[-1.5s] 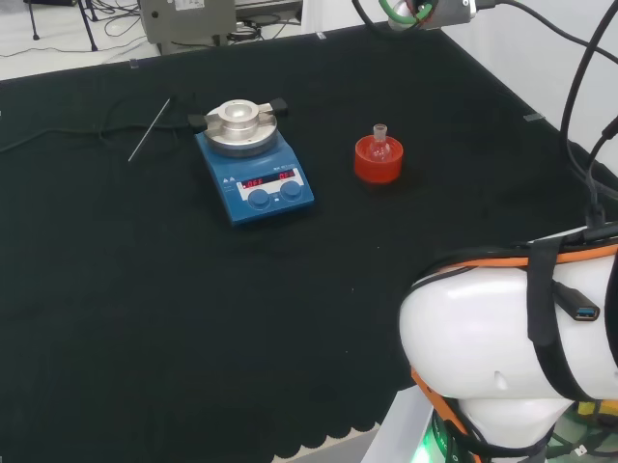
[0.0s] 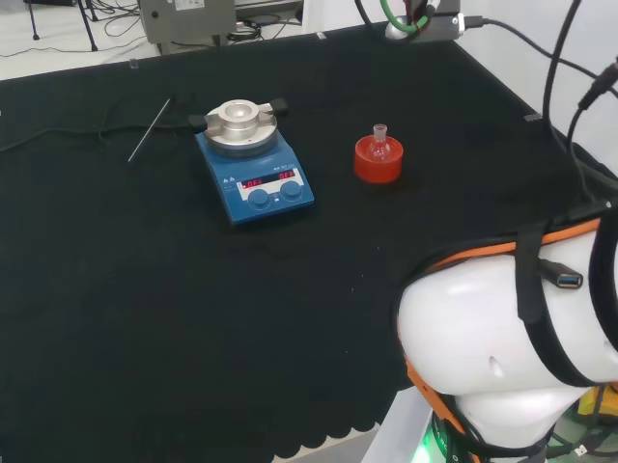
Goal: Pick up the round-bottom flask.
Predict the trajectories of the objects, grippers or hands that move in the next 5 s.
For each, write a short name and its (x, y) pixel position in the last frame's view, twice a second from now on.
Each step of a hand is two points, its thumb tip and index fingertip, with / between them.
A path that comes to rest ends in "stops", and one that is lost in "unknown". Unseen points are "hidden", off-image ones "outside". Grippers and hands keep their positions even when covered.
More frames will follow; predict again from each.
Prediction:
white robot hand: outside outside outside (348, 71)/(372, 34) (356, 102)/(379, 67) (366, 121)/(391, 89) (370, 129)/(394, 99) (368, 136)/(391, 106) (366, 143)/(388, 113) (365, 143)/(386, 117) (368, 143)/(382, 126)

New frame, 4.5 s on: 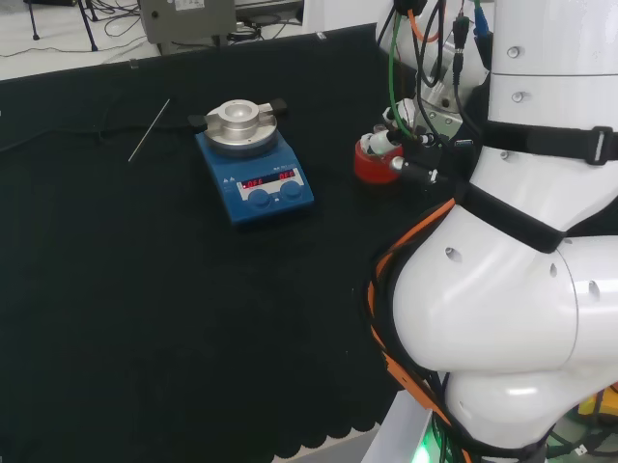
white robot hand: (365, 143)/(386, 117) (368, 143)/(382, 126) (369, 140)/(381, 127) (370, 138)/(381, 127) (377, 137)/(384, 127) (371, 138)/(383, 125) (358, 140)/(376, 119) (352, 142)/(372, 122) (353, 144)/(370, 126) stops

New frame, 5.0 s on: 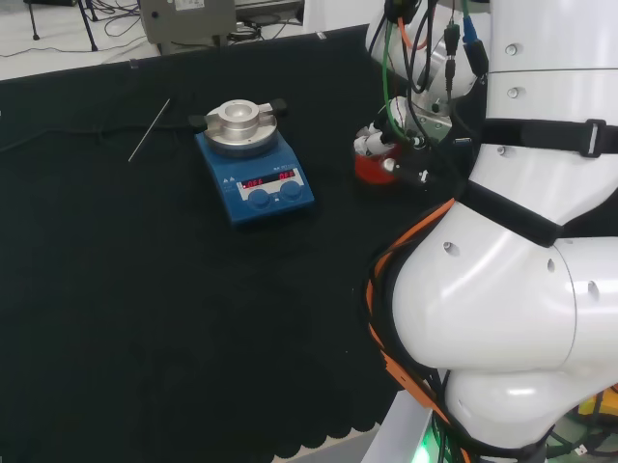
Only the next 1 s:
clear glass round-bottom flask: (374, 148) (376, 138) (378, 118)
white robot hand: (358, 145)/(372, 128) (361, 134)/(367, 120) (363, 114)/(368, 98)

